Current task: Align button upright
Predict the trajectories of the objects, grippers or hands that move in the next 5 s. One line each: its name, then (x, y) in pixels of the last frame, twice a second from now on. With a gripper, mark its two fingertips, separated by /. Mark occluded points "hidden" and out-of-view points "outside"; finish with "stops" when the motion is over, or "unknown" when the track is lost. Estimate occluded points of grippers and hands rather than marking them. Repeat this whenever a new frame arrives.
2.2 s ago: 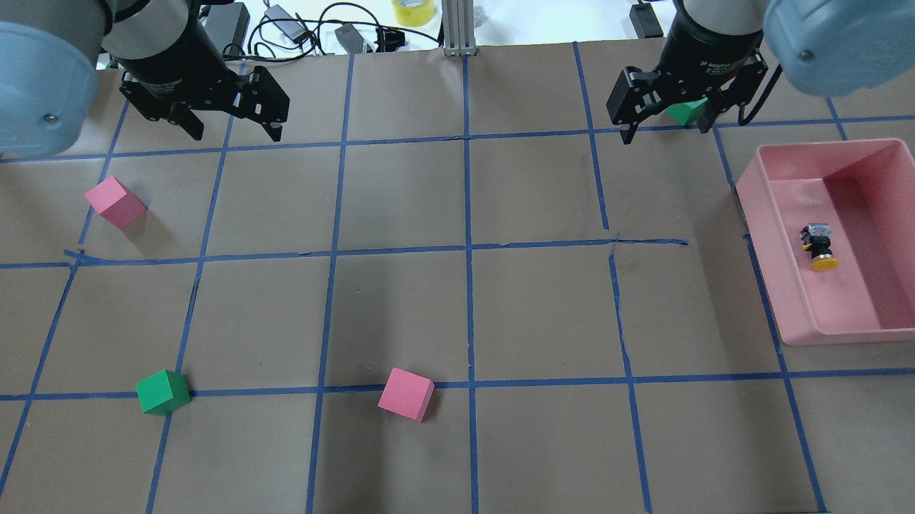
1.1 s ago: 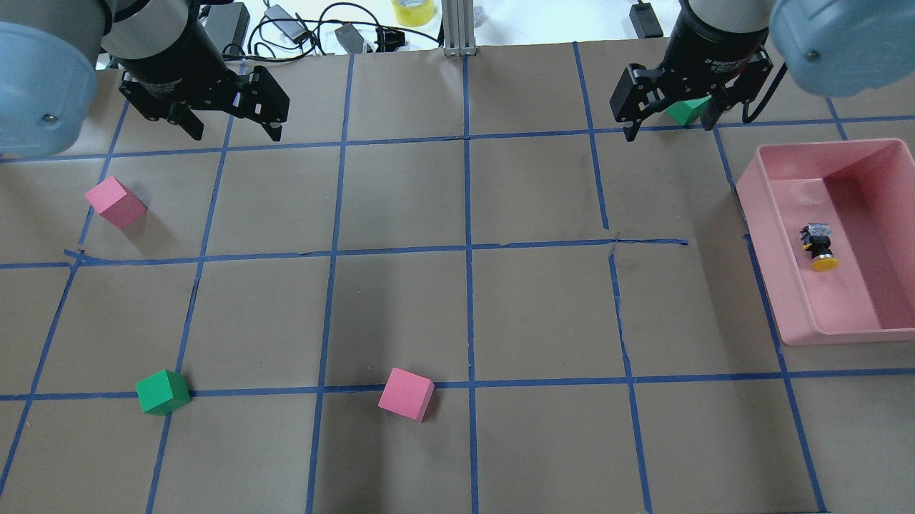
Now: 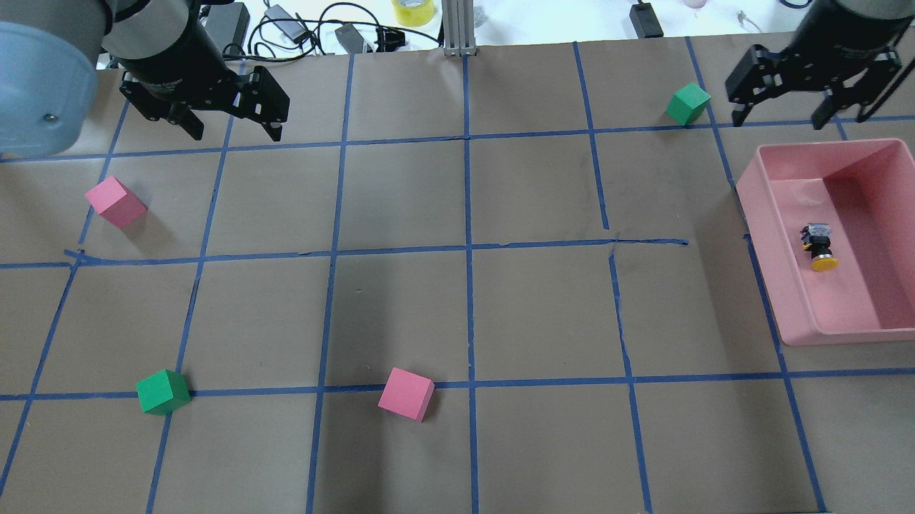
yellow-capped black push button: (819, 246) (819, 246) (819, 246) (819, 246) (819, 246) (819, 246) (819, 246) (820, 246) (833, 244) (839, 223) (783, 182)
robot's right gripper: (754, 122)/(828, 126) (833, 164)/(908, 172) (818, 217)/(886, 227) (814, 230)/(878, 239) (815, 248)/(875, 253) (812, 254)/(870, 255) (811, 257)/(868, 256) (808, 261)/(861, 261) (817, 267)/(842, 267) (838, 245)/(864, 245) (860, 203)/(888, 202)

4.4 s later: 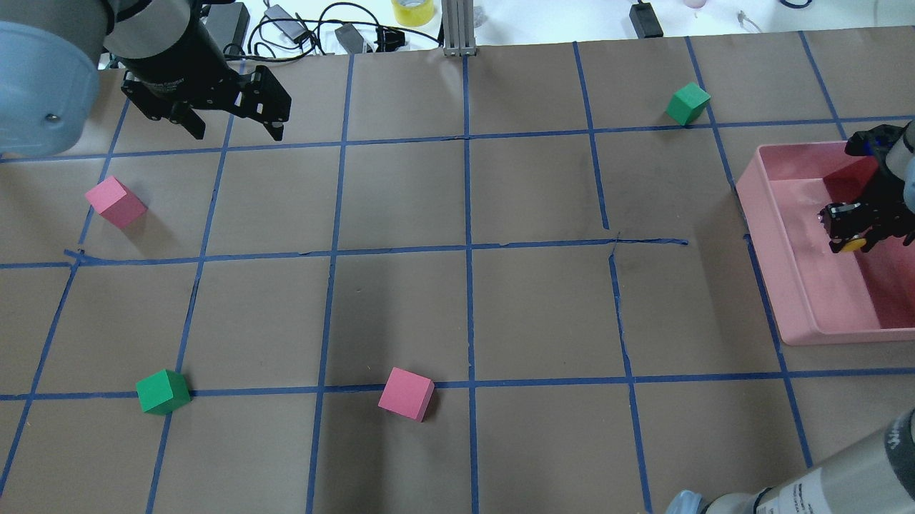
yellow-capped black push button: (848, 230) (791, 189) (735, 147) (665, 139) (581, 163) (497, 186) (452, 200) stops
robot's left gripper: (205, 134)/(277, 135) (205, 134)/(277, 135) (205, 135)/(278, 135) (205, 135)/(277, 135) (205, 135)/(277, 135) (205, 134)/(277, 135) (202, 134)/(275, 135) (202, 134)/(274, 135) (203, 135)/(275, 135) (212, 151)/(283, 152) (253, 176)/(314, 171)
robot's right gripper: (833, 251)/(859, 250) (859, 212)/(887, 211) (787, 155)/(816, 153) (596, 154)/(622, 157) (484, 190)/(506, 195) (450, 207)/(471, 211) (442, 214)/(463, 218) (429, 198)/(474, 205) (464, 181)/(518, 183) (582, 142)/(647, 144) (655, 137)/(726, 142)

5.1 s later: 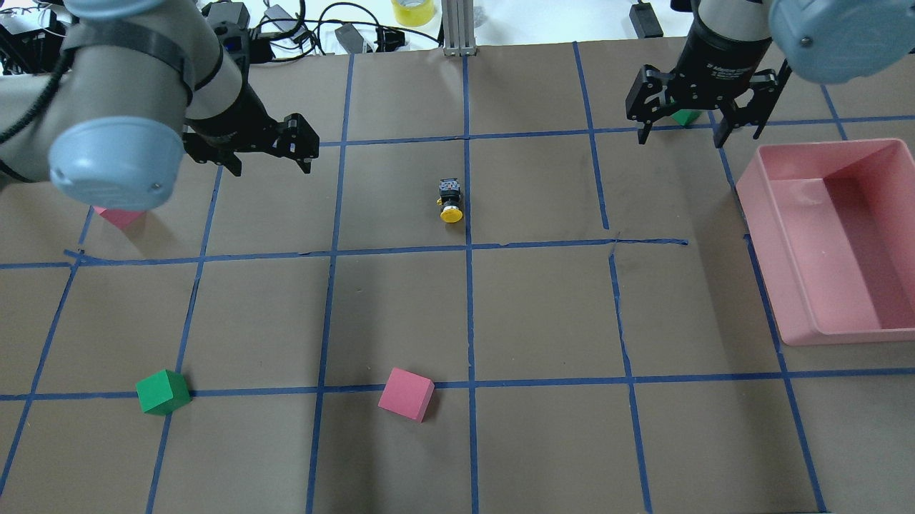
yellow-capped black push button: (450, 201) (450, 201) (450, 201) (450, 201) (450, 201) (450, 201) (450, 201) hidden hidden (454, 200) (468, 225)
robot's left gripper: (269, 181)/(327, 175) (335, 179)/(388, 176) (392, 198)/(442, 198) (419, 224)/(466, 224) (426, 221)/(468, 220) (430, 208)/(471, 207) (437, 206)/(465, 205) (442, 199)/(462, 199) (438, 181)/(459, 180) (442, 207)/(464, 201) (458, 228)/(476, 216)
robot's right gripper: (660, 136)/(732, 141) (651, 136)/(726, 140) (615, 152)/(688, 150) stops

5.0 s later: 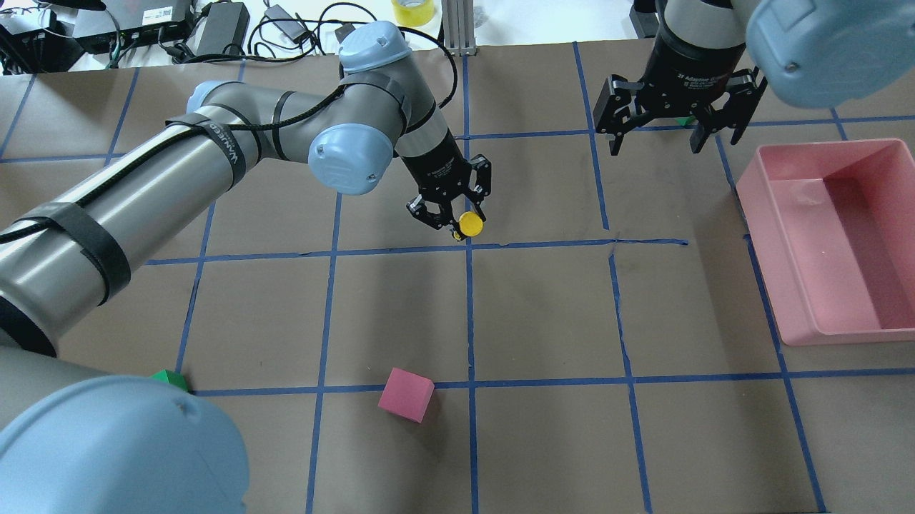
robot's left gripper: (457, 228)/(476, 215) (464, 224)/(479, 209) (473, 223)/(486, 206) (454, 230)/(468, 214) (463, 229)/(476, 212) (454, 238)/(476, 212) (434, 219)/(471, 181) (363, 169)/(411, 140) (253, 142)/(314, 140) (175, 111)/(250, 120) (204, 144)/(279, 145)

